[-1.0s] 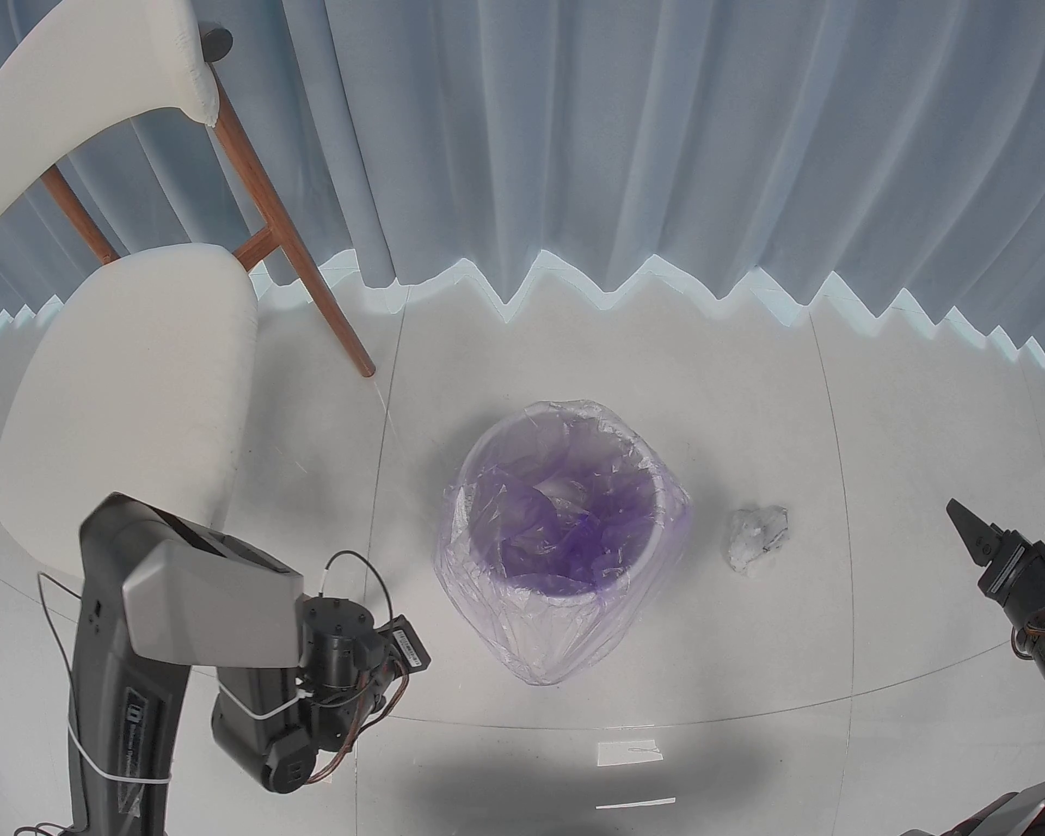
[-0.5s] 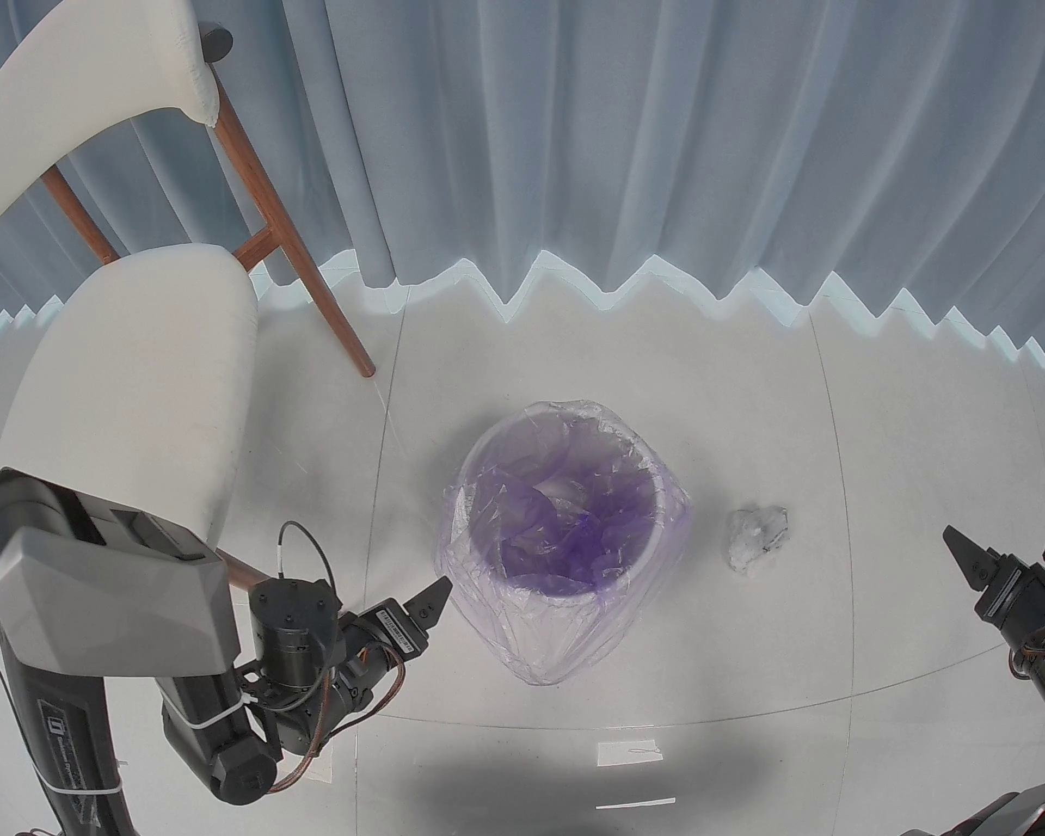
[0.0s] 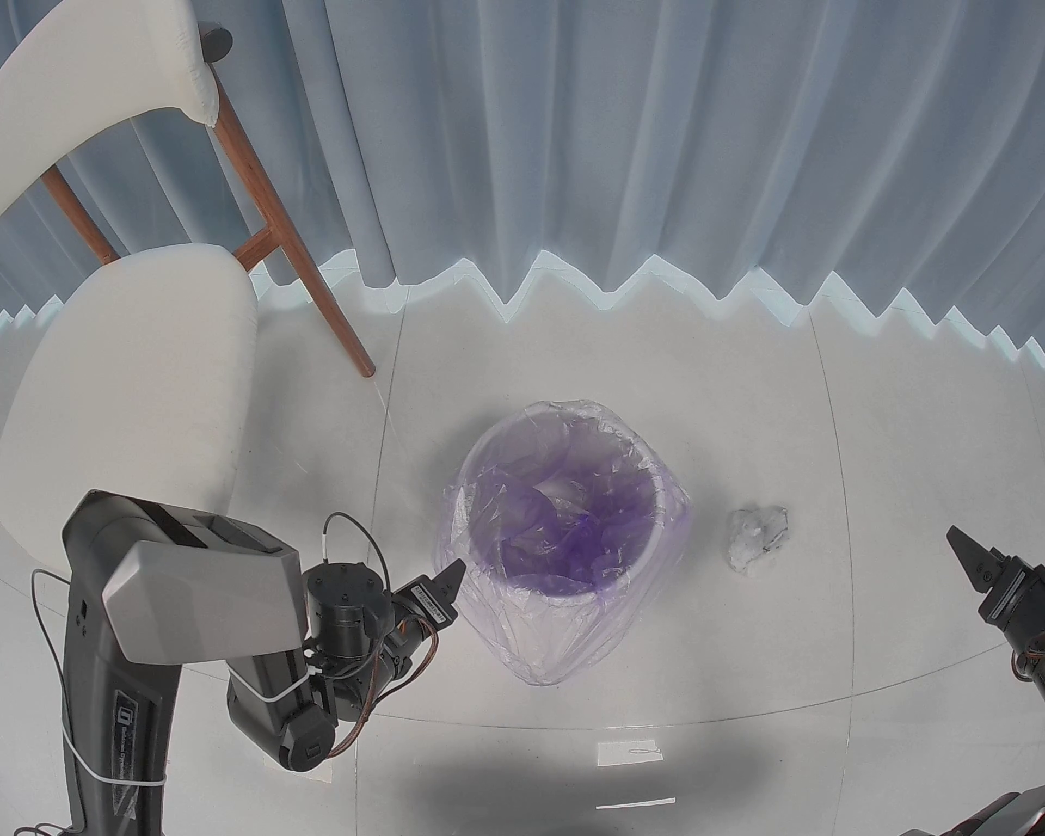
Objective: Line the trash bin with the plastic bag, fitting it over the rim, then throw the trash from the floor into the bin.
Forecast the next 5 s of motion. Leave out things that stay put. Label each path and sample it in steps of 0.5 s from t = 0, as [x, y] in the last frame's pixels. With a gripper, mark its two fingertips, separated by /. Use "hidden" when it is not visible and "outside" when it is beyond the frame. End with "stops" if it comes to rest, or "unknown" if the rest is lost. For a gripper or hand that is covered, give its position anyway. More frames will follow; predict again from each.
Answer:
crumpled white tissue: [756, 537] [756, 537] [756, 537] [756, 537] [756, 537] [756, 537] [756, 537] [756, 537] [756, 537] [756, 537] [788, 503]
robot's left gripper: [417, 591]/[459, 566] [435, 583]/[438, 582] [438, 581]/[444, 579] [381, 567]/[446, 537] [242, 518]/[302, 479] [129, 525]/[183, 498] [97, 519]/[148, 490] [99, 525]/[154, 501] [106, 534]/[164, 511] [101, 534]/[160, 511] [92, 533]/[152, 509]
robot's right gripper: [953, 536]/[991, 558] [950, 540]/[991, 560] [947, 547]/[988, 567] [947, 545]/[987, 565] [916, 535]/[960, 558] [865, 519]/[911, 544] [838, 492]/[884, 512] [797, 487]/[842, 505] [751, 510]/[796, 525] [753, 525]/[768, 530] [796, 493]/[802, 495]

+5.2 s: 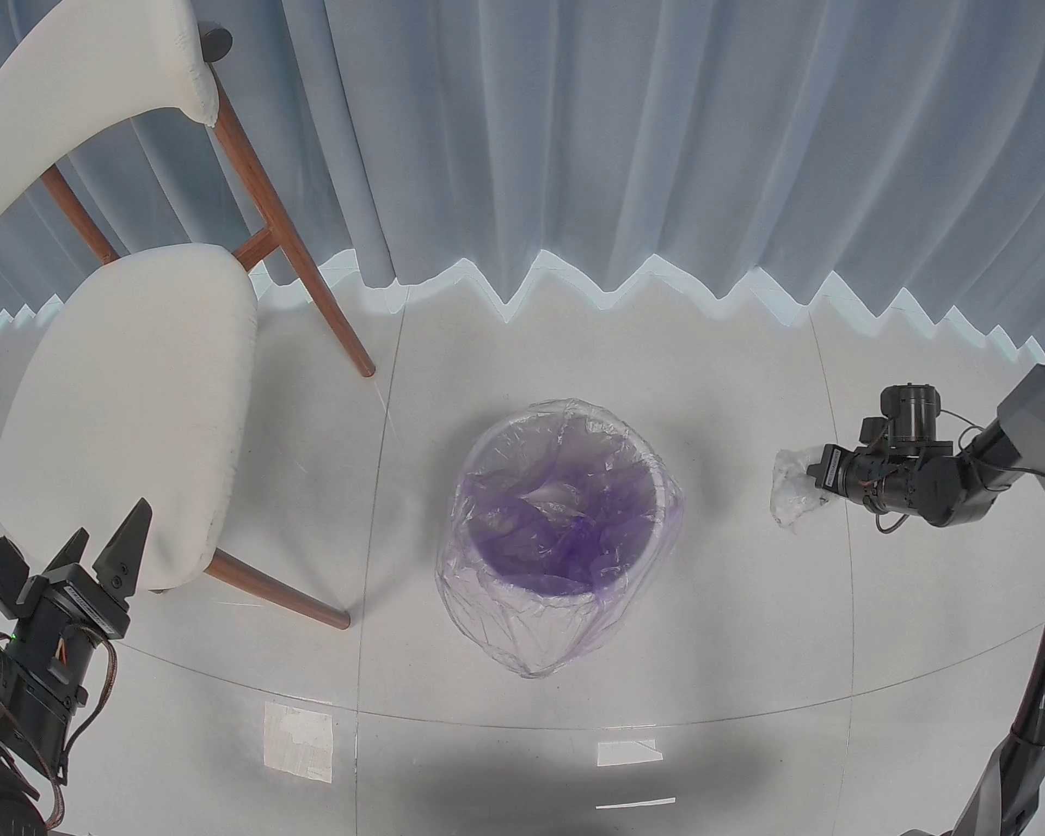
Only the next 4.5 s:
crumpled white tissue: [807, 487] [736, 464] [648, 464] [593, 480] [560, 527] [542, 521] stops
robot's left gripper: [84, 532]/[143, 508] [63, 526]/[117, 497] [53, 523]/[105, 492] [52, 525]/[104, 494] [52, 531]/[105, 500] [37, 526]/[87, 493] outside/[45, 542] [12, 656]/[72, 670] [38, 690]/[112, 729] [33, 692]/[105, 726]
robot's right gripper: [810, 473]/[816, 475] [740, 449]/[748, 447] [651, 452]/[659, 448] [598, 469]/[605, 466] [562, 490]/[618, 465] [601, 424]/[671, 400] [803, 337]/[865, 330] [998, 464]/[1038, 444] [987, 686]/[1040, 655] [985, 698]/[1040, 663]

